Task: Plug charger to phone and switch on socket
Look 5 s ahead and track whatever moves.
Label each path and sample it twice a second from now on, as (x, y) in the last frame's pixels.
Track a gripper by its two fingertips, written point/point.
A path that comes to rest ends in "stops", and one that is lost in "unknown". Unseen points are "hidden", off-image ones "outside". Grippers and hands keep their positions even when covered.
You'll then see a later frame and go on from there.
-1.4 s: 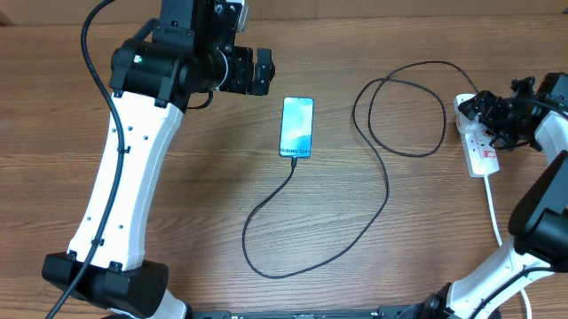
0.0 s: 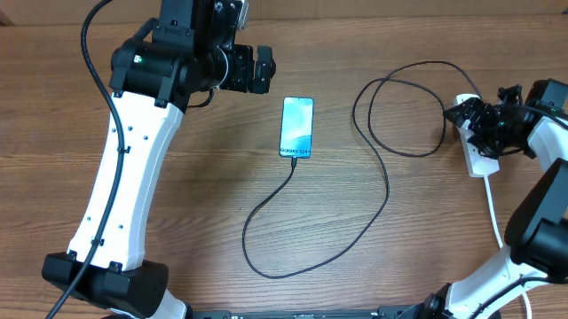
robot's left gripper: (225, 64)/(272, 68) (225, 64)/(272, 69) (225, 64)/(272, 69) (225, 64)/(272, 69) (198, 84)/(250, 96) (143, 155)/(199, 161) (143, 189)/(191, 186) stops
robot's right gripper: (447, 116)/(470, 138) (473, 104)/(507, 128) (482, 113)/(521, 138) (482, 113)/(521, 138) (482, 113)/(521, 139) (482, 113)/(521, 139) (482, 113)/(521, 139) (482, 113)/(521, 139) (482, 113)/(521, 139) (490, 95)/(531, 117) (436, 114)/(490, 103)

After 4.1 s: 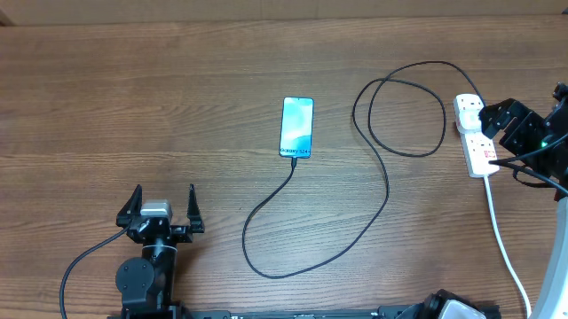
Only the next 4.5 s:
robot's right gripper: (482, 113)/(521, 139) (488, 83)/(532, 100) (423, 137)/(475, 127) (409, 179)/(454, 174) stops

